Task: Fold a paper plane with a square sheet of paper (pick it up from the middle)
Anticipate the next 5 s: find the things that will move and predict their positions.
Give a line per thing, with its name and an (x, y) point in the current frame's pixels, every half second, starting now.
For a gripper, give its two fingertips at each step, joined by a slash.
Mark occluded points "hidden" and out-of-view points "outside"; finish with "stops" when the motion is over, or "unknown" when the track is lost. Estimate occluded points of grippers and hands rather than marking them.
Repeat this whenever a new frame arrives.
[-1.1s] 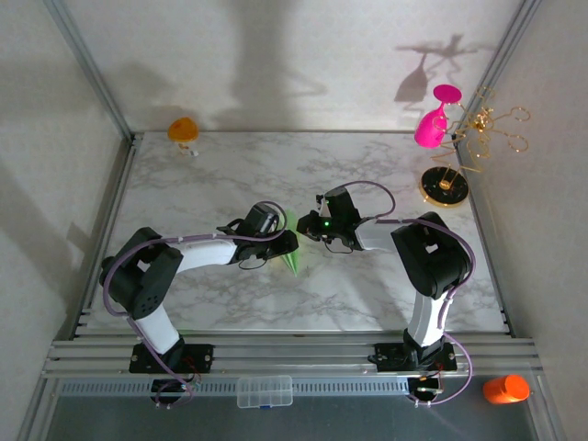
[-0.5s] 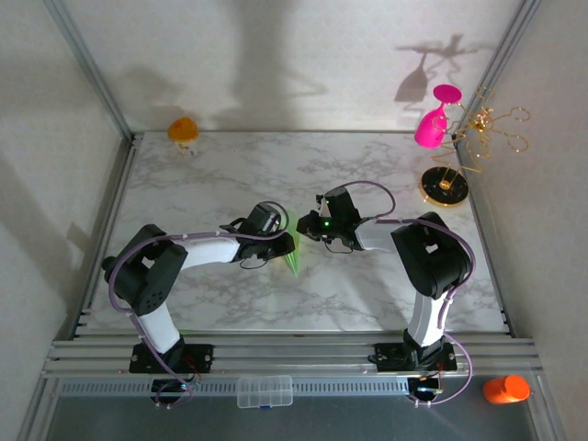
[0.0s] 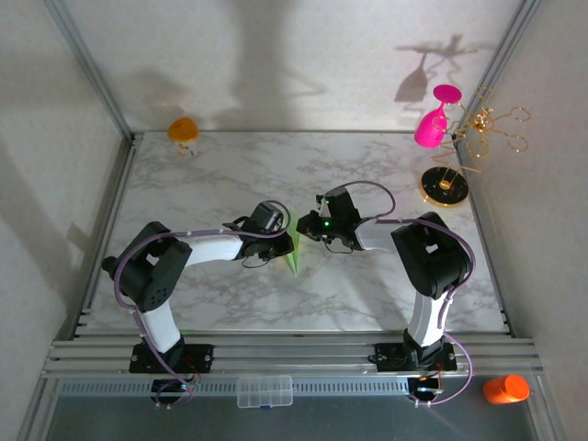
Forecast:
green folded paper plane: (288, 239) (283, 232) (278, 202) (277, 198) (278, 198) (279, 195) (281, 189) (280, 187) stops
robot's left gripper: (288, 248)/(291, 247) (281, 236)/(281, 236) (274, 198)/(274, 198) (274, 204)/(278, 204) (273, 206)/(280, 205) (272, 205)/(282, 205) (274, 198)/(285, 198) (276, 196)/(286, 195) (274, 183)/(288, 181) (239, 160)/(263, 153) (138, 218)/(166, 196)
robot's right gripper: (296, 229)/(297, 229) (312, 207)/(328, 214) (329, 209)/(354, 219) (329, 210)/(353, 218) (328, 209)/(351, 217) (327, 209)/(350, 217) (327, 210)/(350, 219) (327, 211)/(350, 219) (325, 209)/(349, 218) (339, 182)/(368, 190) (393, 198)/(427, 209)

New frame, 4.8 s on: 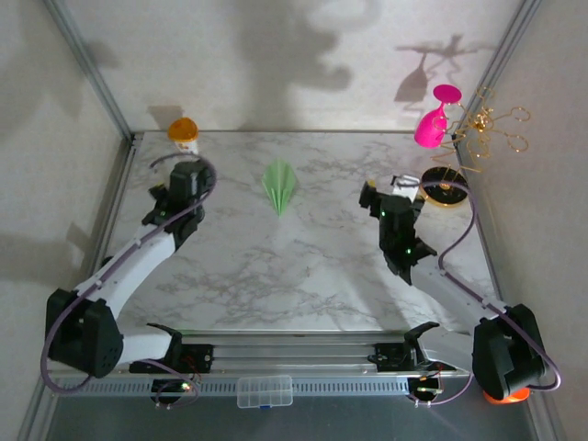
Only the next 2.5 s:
robot's left gripper: (165, 182)/(196, 164) (132, 235)/(160, 214) (150, 222)/(181, 210) (161, 217)/(192, 209) (163, 213)/(194, 205) unknown
robot's right gripper: (374, 184)/(408, 193) (409, 200)/(441, 212) (395, 212)/(427, 216) stops

